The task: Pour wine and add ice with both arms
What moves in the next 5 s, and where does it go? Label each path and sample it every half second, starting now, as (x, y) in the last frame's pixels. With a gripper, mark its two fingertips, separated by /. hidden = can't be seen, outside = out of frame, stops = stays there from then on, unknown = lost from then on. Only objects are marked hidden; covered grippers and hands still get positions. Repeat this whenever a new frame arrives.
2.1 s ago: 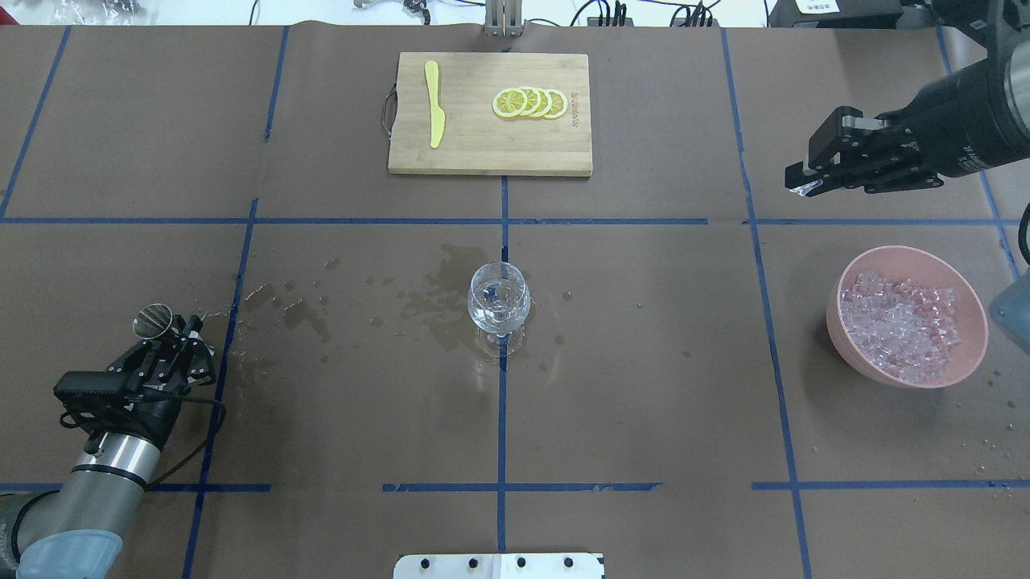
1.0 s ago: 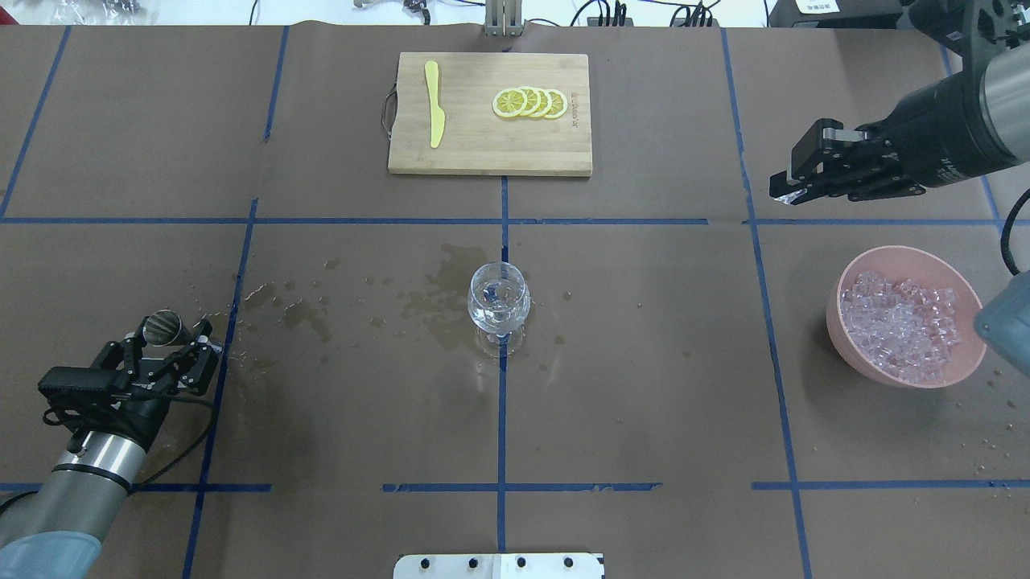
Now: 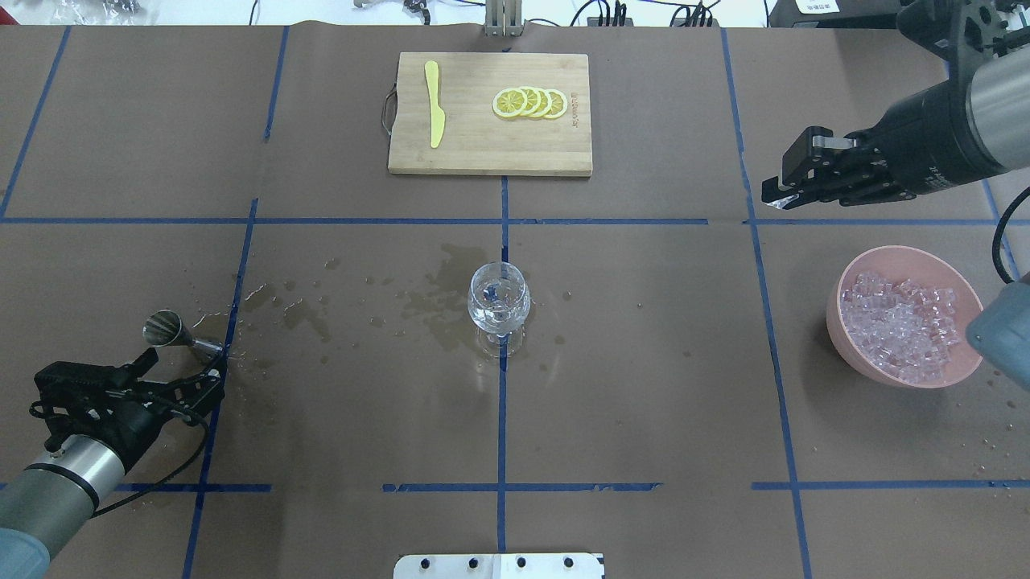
clear ice cube: (777, 203) (746, 210) (698, 224) (649, 238) (602, 252) (555, 266) (516, 274) (500, 279) (498, 285) (500, 296) (500, 299)
robot's left gripper: (159, 352)/(221, 359) (154, 377)/(220, 387) (142, 414)/(210, 426) (114, 421)/(186, 433) (91, 407)/(165, 422) (81, 394)/(155, 410) (66, 380)/(141, 398) (60, 375)/(135, 393) (41, 367)/(118, 387) (19, 350)/(97, 372) (13, 344)/(91, 366)
robot's right gripper: (764, 194)/(779, 199) (737, 199)/(752, 204) (691, 209)/(707, 215) (632, 239)/(649, 244) (581, 265)/(599, 269) (544, 267)/(561, 271) (513, 267)/(530, 271) (498, 270)/(515, 273) (495, 275)/(512, 278) (474, 264)/(516, 274) (456, 251)/(528, 270)

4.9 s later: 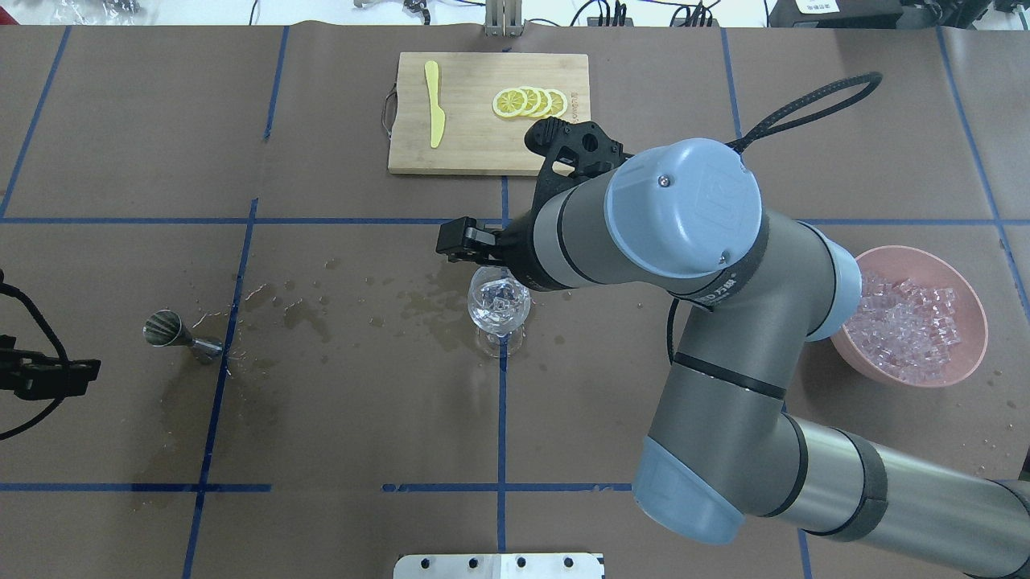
robot's left gripper: (14, 346)/(93, 368) outside/(67, 352) outside/(7, 297) outside outside outside outside outside outside stops
robot's right gripper: (456, 253)/(528, 271) (468, 244)/(543, 264) (533, 215)/(608, 238) (631, 192)/(708, 201) (744, 169)/(819, 164) (854, 162)/(922, 148) (982, 173)/outside outside outside outside outside

